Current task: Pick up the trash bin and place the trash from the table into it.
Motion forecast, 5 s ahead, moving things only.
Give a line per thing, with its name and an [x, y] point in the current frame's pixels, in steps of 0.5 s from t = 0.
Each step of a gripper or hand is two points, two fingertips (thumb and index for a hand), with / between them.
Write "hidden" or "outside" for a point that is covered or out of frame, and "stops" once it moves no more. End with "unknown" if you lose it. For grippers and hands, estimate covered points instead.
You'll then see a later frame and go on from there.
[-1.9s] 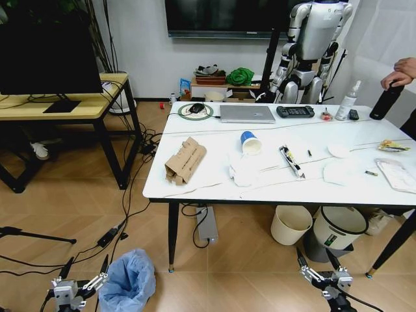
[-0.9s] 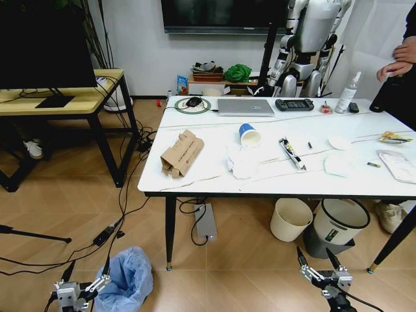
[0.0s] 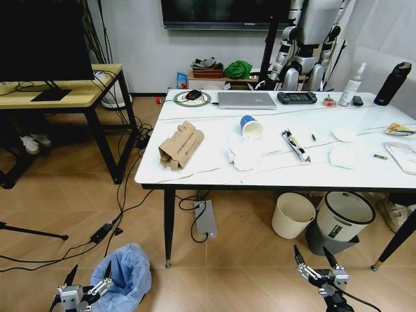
trash bin with blue liner: [121, 279] [119, 278] [118, 277] [116, 276] [115, 275] [113, 273] [110, 271] [109, 270] [108, 268] [106, 266] [104, 265]
long black and white wrapper: [296, 146] [298, 141] [300, 136] [302, 131] [305, 126] [307, 121] [309, 116] [312, 109] [315, 104] [317, 97] [320, 91]
brown cardboard box: [181, 146] [180, 140] [180, 135] [179, 130] [179, 124] [178, 119] [177, 114] [177, 107] [176, 101] [175, 94] [174, 87]

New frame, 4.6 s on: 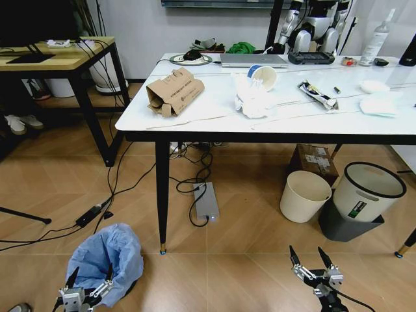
trash bin with blue liner: [105, 266] [103, 265] [103, 265] [103, 265] [103, 265] [103, 265] [104, 265] [111, 270] [120, 270] [131, 271] [146, 272]
robot's left gripper: [80, 268]/[109, 264] [80, 267]/[109, 263] [46, 268]/[78, 258] [47, 261]/[76, 249] [51, 271]/[78, 259] [58, 270]/[80, 260] [71, 267]/[78, 263] [81, 266]/[81, 266] [91, 260]/[91, 260] [96, 259]/[97, 259] [113, 264]/[113, 264]
robot's right gripper: [317, 249]/[293, 249] [317, 249]/[293, 250] [310, 253]/[286, 253] [287, 261]/[264, 263] [290, 262]/[267, 263] [289, 260]/[266, 262] [291, 259]/[268, 261] [292, 259]/[269, 260] [293, 257]/[269, 258] [294, 257]/[270, 259] [300, 260]/[276, 261]

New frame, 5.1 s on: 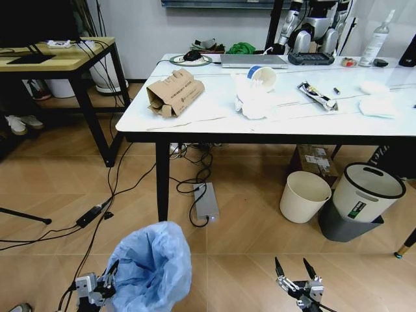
trash bin with blue liner: [149, 272] [157, 270] [162, 272] [163, 273] [165, 274] [166, 274] [166, 274] [166, 274] [168, 274] [171, 275] [172, 275]
long black and white wrapper: [318, 96] [315, 104] [311, 110] [309, 116] [307, 122] [304, 127] [302, 132] [300, 137] [298, 141] [296, 146] [294, 151]
brown cardboard box: [175, 93] [176, 101] [177, 107] [178, 114] [178, 120] [179, 126] [180, 131] [180, 136] [181, 141] [181, 146] [182, 150]
human hand on the left: outside outside [415, 33]/[411, 32] [414, 42]/[408, 37] [413, 48]/[406, 43] [413, 53]/[407, 52] [411, 57]/[406, 60] [408, 61]/[402, 65] [405, 66]/[399, 69] [402, 71]/[396, 74] [398, 75]/[392, 79]
human hand on the right: outside outside outside outside outside outside outside [412, 39]/[408, 43] [408, 44]/[404, 47] [404, 49]/[400, 53] [400, 54]/[397, 58]
robot's left gripper: [116, 263]/[116, 263] [123, 261]/[123, 261] [129, 261]/[130, 260] [131, 262]/[131, 262] [132, 262]/[132, 262] [133, 263]/[133, 263] [132, 263]/[133, 263] [133, 264]/[133, 264] [135, 264]/[135, 264] [138, 264]/[139, 264] [141, 265]/[141, 265]
robot's right gripper: [302, 260]/[278, 261] [310, 262]/[285, 263] [311, 260]/[285, 261] [310, 261]/[284, 262] [309, 260]/[284, 261] [309, 260]/[284, 261] [309, 259]/[284, 260] [307, 259]/[282, 259] [310, 259]/[285, 260] stops

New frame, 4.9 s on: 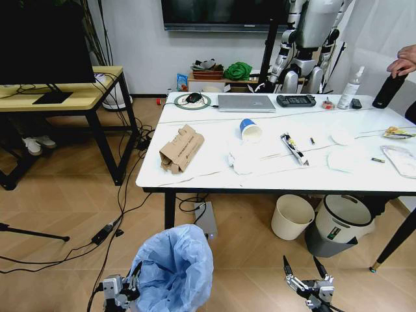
trash bin with blue liner: [172, 275] [174, 274] [172, 276] [172, 276] [172, 275] [173, 274] [173, 269] [164, 273] [158, 271] [153, 269] [152, 266]
long black and white wrapper: [294, 150] [293, 154] [291, 158] [289, 162] [288, 166] [286, 169] [284, 173] stops
brown cardboard box: [181, 149] [182, 153] [183, 158] [183, 162] [183, 166] [184, 169] [185, 173] stops
human hand on the left: [399, 74]/[393, 77] [396, 79]/[390, 82] [394, 83]/[388, 86] [391, 89]/[385, 91] [388, 93]/[383, 95] [385, 97]/[380, 99] [382, 101]/[378, 104] stops
human hand on the right: [401, 53]/[397, 57] [399, 58]/[395, 62] [397, 62]/[393, 66] [394, 67]/[390, 71] [391, 71]/[387, 75] [389, 76]/[385, 80] [386, 80]/[382, 84] stops
robot's left gripper: [139, 264]/[139, 264] [139, 267]/[139, 267] [139, 268]/[139, 268] [139, 268]/[139, 268] [140, 267]/[140, 266] [140, 264]/[140, 264] [140, 260]/[141, 260] [132, 261]/[132, 261] [120, 265]/[120, 265] [117, 263]/[117, 263] [116, 257]/[117, 257]
robot's right gripper: [312, 259]/[287, 259] [313, 257]/[287, 257] [314, 257]/[288, 258] [314, 257]/[288, 258] [314, 257]/[288, 258] [314, 257]/[288, 258] [314, 257]/[288, 258] [329, 251]/[302, 251] [338, 210]/[312, 211] [328, 183]/[304, 187] [314, 176]/[293, 177]

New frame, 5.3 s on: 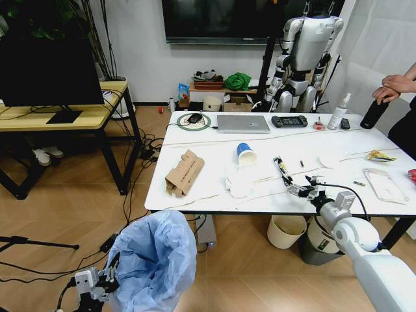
trash bin with blue liner: [151, 265] [151, 266] [152, 266] [158, 266] [164, 267] [157, 264] [160, 263] [155, 264] [151, 263] [148, 262] [147, 261]
long black and white wrapper: [284, 173] [284, 173] [285, 173] [262, 174] [183, 184] [140, 231] [144, 271] [153, 282] [152, 284] [149, 282] [149, 280]
robot's left gripper: [117, 255]/[117, 255] [118, 258]/[118, 258] [119, 258]/[119, 258] [130, 258]/[130, 258] [138, 258]/[138, 258] [124, 252]/[124, 252] [127, 252]/[127, 252] [122, 255]/[122, 255] [115, 254]/[115, 254] [111, 253]/[111, 253] [112, 252]/[112, 252]
robot's right gripper: [304, 178]/[285, 179] [296, 182]/[281, 183] [293, 182]/[290, 182] [290, 168]/[290, 168] [208, 194]/[208, 194] [161, 242]/[161, 242] [161, 239]/[155, 250] [191, 181]/[173, 192] [193, 159]/[170, 165] [184, 167]/[162, 174] [193, 168]/[172, 176]

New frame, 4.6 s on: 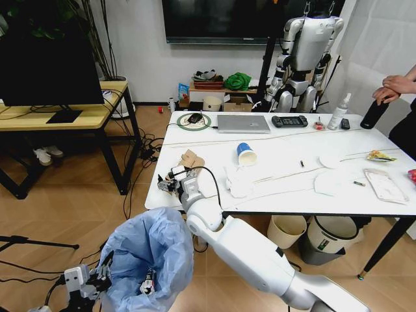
brown cardboard box: [185, 174] [191, 170] [194, 169] [196, 169] [195, 168] [167, 155] [124, 198] [114, 231] [129, 248] [147, 254] [148, 253]
robot's right gripper: [183, 168]/[161, 176] [197, 168]/[176, 176] [204, 168]/[184, 176] [202, 169]/[188, 174] [198, 172]/[194, 173] [182, 160]/[182, 160] [133, 206]/[133, 206] [142, 235]/[142, 235] [153, 233]/[147, 242] [190, 172]/[171, 186] [254, 177]/[236, 183]

